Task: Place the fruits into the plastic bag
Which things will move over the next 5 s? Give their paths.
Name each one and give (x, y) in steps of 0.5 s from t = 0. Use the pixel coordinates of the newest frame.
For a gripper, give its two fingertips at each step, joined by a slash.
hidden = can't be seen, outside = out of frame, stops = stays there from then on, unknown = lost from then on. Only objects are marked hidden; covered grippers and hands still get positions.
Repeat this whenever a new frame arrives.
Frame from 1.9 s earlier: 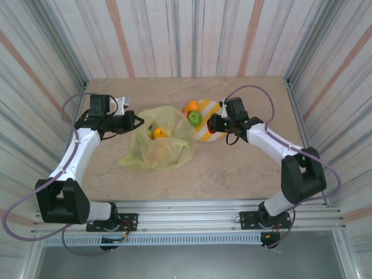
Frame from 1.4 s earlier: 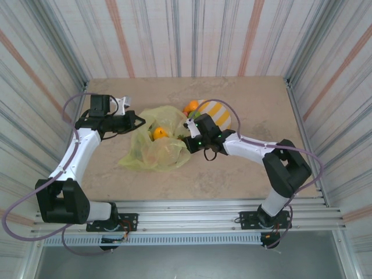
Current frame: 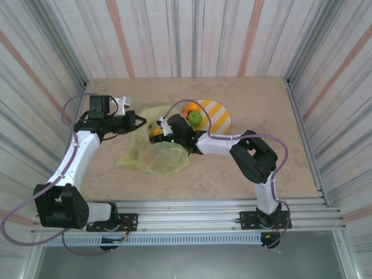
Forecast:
red strawberry: (153, 142) (149, 156) stops
green apple: (195, 118) (195, 118) hidden (195, 118) (195, 118) hidden hidden hidden hidden (176, 142) (158, 138)
robot's left gripper: (146, 121)/(146, 121) (145, 122)/(145, 122) (144, 122)/(144, 122) (139, 123)/(139, 123) (133, 121)/(133, 121) (133, 121)/(133, 121) (134, 121)/(134, 121) (134, 121)/(134, 121) (140, 122)/(140, 122) (143, 122)/(143, 122) (145, 122)/(145, 122)
robot's right gripper: (146, 145)/(157, 141) (148, 143)/(160, 139) (160, 140)/(173, 136) (181, 124)/(194, 121) (191, 116)/(209, 117) (188, 117)/(205, 117) (195, 118)/(207, 118) (204, 123)/(216, 123) (186, 145)/(197, 142) (170, 153)/(179, 149) (151, 142)/(160, 139)

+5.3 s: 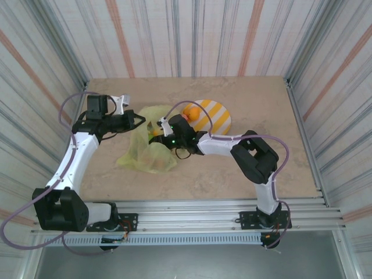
orange: (194, 113) (194, 113) (194, 113) (194, 113) (194, 113) (193, 113) (193, 112) (193, 112) (199, 111) (208, 114) (207, 122)
small pink-red cherry: (185, 117) (185, 117) hidden hidden (185, 117) (186, 117) (186, 117) (187, 118) (188, 118) (190, 114) (194, 113)
robot's right gripper: (147, 146)/(155, 144) (143, 147)/(154, 144) (152, 141)/(163, 138) (169, 132)/(181, 128) (186, 125)/(201, 124) (190, 120)/(207, 120) (188, 112)/(204, 114) (189, 112)/(201, 113) (198, 111)/(208, 113) (208, 114)/(218, 117) (209, 120)/(219, 122)

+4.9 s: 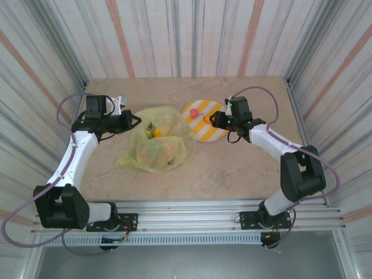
yellow plastic bag: (159, 140) (159, 140) (155, 140) (152, 140) (151, 139) (152, 139) (155, 139) (158, 139) stops
orange: (210, 119) (193, 136) (177, 147) (158, 141) (148, 142) (143, 154) stops
robot's right gripper: (211, 119)/(220, 121) (190, 134)/(199, 134) (166, 152)/(174, 149) (150, 143)/(158, 140) (141, 143)/(151, 141) (143, 140)/(156, 138) (157, 130)/(170, 128) (177, 118)/(191, 118) (195, 111)/(209, 114) (190, 112)/(204, 112) (190, 113)/(201, 112)

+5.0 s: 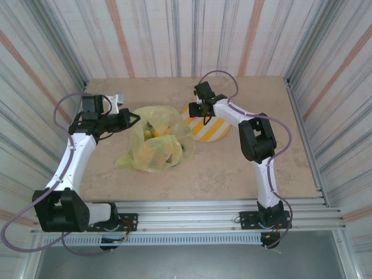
small pink-red cherry: hidden (194, 113) (194, 113) (194, 113) hidden (180, 139) hidden hidden hidden (158, 156) (159, 156)
robot's right gripper: (190, 113)/(201, 112) (189, 111)/(199, 110) (190, 113)/(198, 112) (191, 113)/(198, 112) (195, 109)/(202, 108) (187, 134)/(193, 133) (155, 147)/(160, 144) (152, 154)/(157, 152) (153, 158)/(161, 154) (161, 144)/(172, 140) (177, 130)/(192, 127)

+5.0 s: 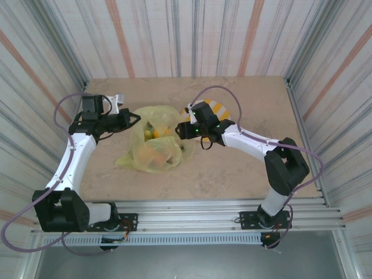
yellow plastic bag: (159, 139) (159, 139) (159, 139) (160, 139) (161, 135) (162, 129) (157, 125) (155, 123) (154, 128) stops
red strawberry: hidden hidden hidden hidden hidden hidden (166, 153) (163, 158) (167, 164) stops
orange: (145, 153) (145, 153) (145, 153) (145, 153) (149, 152) (155, 147) (158, 142) (157, 143) (158, 149) stops
small pink-red cherry: (159, 156) (159, 156) (159, 156) (159, 156) (160, 156) (163, 153) hidden (162, 163) (171, 167) stops
robot's left gripper: (140, 118)/(140, 118) (140, 118)/(140, 118) (140, 118)/(140, 118) (140, 118)/(140, 118) (140, 118)/(140, 118) (135, 117)/(135, 117) (120, 112)/(120, 112) (121, 113)/(121, 113) (128, 116)/(128, 116) (129, 112)/(131, 109) (111, 111)/(121, 101)
robot's right gripper: (177, 131)/(191, 127) (190, 131)/(204, 129) (189, 135)/(199, 134) (188, 139)/(192, 138) (190, 137)/(190, 137) (183, 123)/(183, 123) (185, 118)/(185, 118) (182, 110)/(182, 110) (177, 111)/(178, 111) (185, 108)/(186, 109) (194, 96)/(202, 98)

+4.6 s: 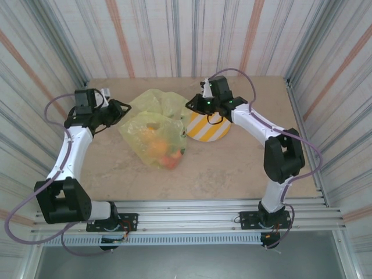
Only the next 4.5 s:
robot's left gripper: (127, 111)/(130, 107) (107, 112)/(119, 102) (89, 132)/(105, 119) (89, 148)/(106, 136) (100, 140)/(120, 134) (111, 133)/(130, 131) (113, 130)/(132, 130) stops
robot's right gripper: (187, 106)/(189, 107) (197, 97)/(207, 98) (227, 109)/(247, 111) (248, 126)/(269, 129) (246, 129)/(266, 132) (244, 132)/(263, 132) (247, 130)/(267, 130) stops

